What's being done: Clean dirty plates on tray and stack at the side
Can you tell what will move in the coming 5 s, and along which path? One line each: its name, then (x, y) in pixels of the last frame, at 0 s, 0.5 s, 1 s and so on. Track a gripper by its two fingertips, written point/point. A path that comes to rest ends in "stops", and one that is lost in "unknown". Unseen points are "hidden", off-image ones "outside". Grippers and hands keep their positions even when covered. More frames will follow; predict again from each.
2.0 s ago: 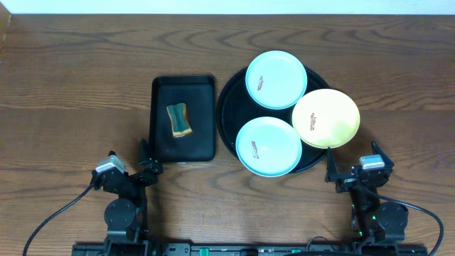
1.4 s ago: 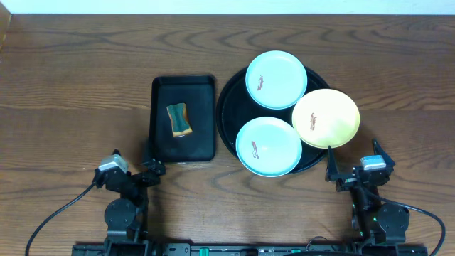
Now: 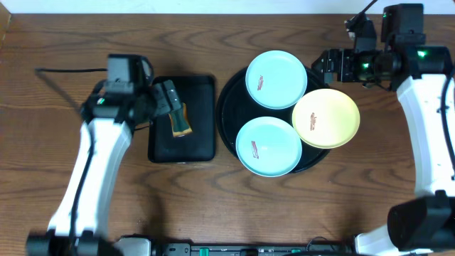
green and orange sponge: (179, 119) (180, 121) (180, 122) (181, 122) (181, 124) (183, 127) (185, 117) (204, 66) (236, 71) (255, 83) (267, 95)
light blue plate: (276, 80) (276, 80) (276, 80) (276, 80) (276, 80) (276, 80) (276, 80) (275, 80) (274, 83) (274, 90) (274, 90)
robot's left gripper: (143, 111)/(176, 98) (174, 130)/(183, 126) (172, 131)/(186, 125) (171, 112)/(180, 109) (175, 114)/(187, 110) (178, 127)/(182, 126) (179, 108)/(180, 108) (201, 61)/(202, 60) (231, 70)/(232, 70) (255, 82)/(256, 82) (262, 96)/(263, 95)
robot's right gripper: (312, 67)/(343, 67) (309, 67)/(337, 67) (309, 63)/(337, 63) (309, 62)/(337, 62) (309, 62)/(337, 62) (309, 62)/(339, 61) (311, 45)/(336, 42) (300, 68)/(312, 68) (301, 84)/(301, 84) (301, 91)/(301, 91) (301, 91)/(301, 91)

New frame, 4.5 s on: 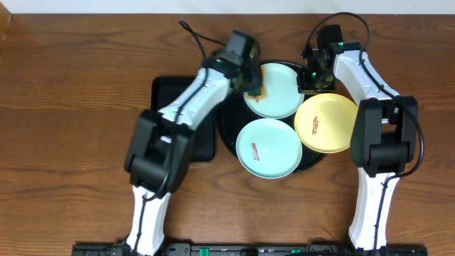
green and orange sponge: (255, 83) (267, 95) (259, 92) (268, 93) (270, 92) (252, 79) (226, 70) (205, 95) (185, 121) (181, 126) (181, 126)
light blue plate: (274, 90) (274, 90) (274, 91) (274, 91) (272, 91) (270, 91) (268, 92) (267, 92) (266, 92) (231, 79) (210, 75)
robot's left gripper: (255, 82)/(256, 82) (262, 96)/(263, 95) (245, 90)/(247, 90) (273, 90)/(274, 90) (244, 94)/(245, 94) (237, 84)/(238, 84) (194, 71)/(195, 71) (176, 119)/(177, 119) (154, 115)/(175, 107) (130, 104)/(159, 91) (129, 105)/(160, 91)
robot's right gripper: (301, 91)/(301, 91) (301, 91)/(301, 91) (300, 92)/(300, 92) (301, 93)/(301, 93) (301, 92)/(301, 92) (297, 94)/(297, 94) (298, 95)/(298, 95) (295, 94)/(298, 94) (294, 89)/(294, 89) (262, 56)/(262, 56) (225, 56)/(225, 56)

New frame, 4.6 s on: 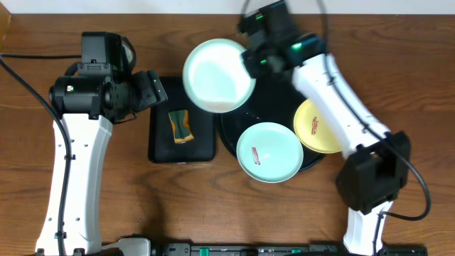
light blue plate: (219, 75) (207, 74) (199, 74) (196, 75) (199, 73) (210, 70) (284, 72) (417, 80) (403, 105) (395, 119) (395, 119)
robot's right gripper: (245, 58)/(245, 58) (225, 54)/(225, 54) (216, 57)/(216, 57) (214, 56)/(214, 56) (217, 56)/(217, 56) (222, 58)/(222, 58) (337, 36)/(337, 36) (450, 104)/(450, 104) (417, 137)/(423, 144) (386, 78)/(403, 87) (348, 117)/(364, 120)

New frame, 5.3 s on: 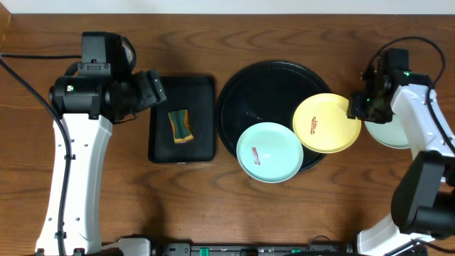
green and orange sponge: (181, 126) (181, 126) (181, 126) (181, 126) (181, 126) (182, 126) (183, 128) (185, 132) (186, 127) (189, 118) (203, 80)
yellow plate: (326, 123) (311, 112) (293, 100) (282, 93) stops
robot's left gripper: (129, 105)/(160, 91) (129, 105)/(160, 91) (129, 105)/(160, 90) (129, 105)/(161, 90) (156, 114)/(176, 107) (181, 120)/(182, 120) (170, 125)/(187, 121) (184, 141)/(186, 140) (175, 128)/(191, 124) (183, 129)/(185, 128) (199, 71)/(200, 70)
robot's right gripper: (348, 113)/(364, 116) (352, 122)/(352, 122) (322, 87)/(322, 87) (309, 98)/(318, 99) (308, 78)/(319, 77) (306, 79)/(318, 78) (306, 79)/(318, 79) (306, 79)/(319, 78) (305, 78)/(319, 78) (306, 72)/(321, 71) (308, 89)/(317, 88)

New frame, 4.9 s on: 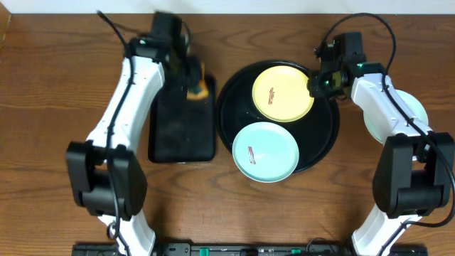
green and orange sponge: (197, 82) (226, 74) (252, 85) (273, 104) (268, 107) (273, 104) (269, 104) (263, 96) (241, 76) (188, 82) (185, 120)
light blue plate: (265, 152) (265, 152) (262, 163) (257, 180) (255, 188) stops
yellow plate: (283, 93) (283, 94) (278, 103) (277, 106) (277, 106) (277, 106) (277, 105) (275, 103) (274, 103) (274, 107) (272, 107)
robot's left gripper: (193, 81)/(195, 81) (222, 73)/(224, 73) (240, 77)/(242, 76) (281, 108)/(282, 108) (257, 106)/(259, 106) (268, 96)/(270, 96) (267, 111)/(269, 111) (245, 86)/(246, 86) (241, 74)/(243, 75) (182, 79)/(183, 78) (176, 116)/(185, 114)
robot's right gripper: (308, 86)/(317, 86) (310, 99)/(313, 99) (306, 111)/(306, 111) (305, 108)/(305, 108) (305, 108)/(305, 108) (305, 108)/(305, 108) (305, 108)/(305, 108) (301, 108)/(301, 108) (303, 110)/(303, 110) (302, 107)/(302, 107) (298, 103)/(302, 102)

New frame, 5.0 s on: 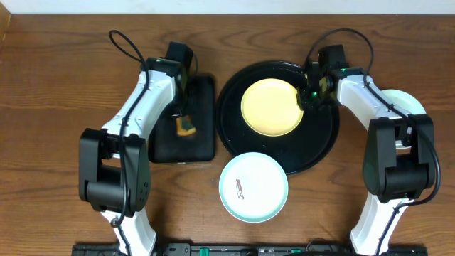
yellow plate: (272, 107) (270, 107) (269, 95) (267, 100) (263, 95) (235, 81) (208, 68) (196, 59) (194, 53) (189, 55) (193, 59)
robot's left gripper: (176, 116)/(185, 114) (146, 99)/(173, 89) (137, 100)/(166, 88) stops
robot's right gripper: (298, 103)/(302, 102) (299, 99)/(299, 99) (298, 87)/(298, 87) (293, 102)/(296, 102) (290, 85)/(290, 85) (236, 52)/(236, 52) (219, 46)/(219, 46) (220, 39)/(220, 39) (218, 33)/(218, 33) (212, 35)/(212, 35) (217, 42)/(217, 42)

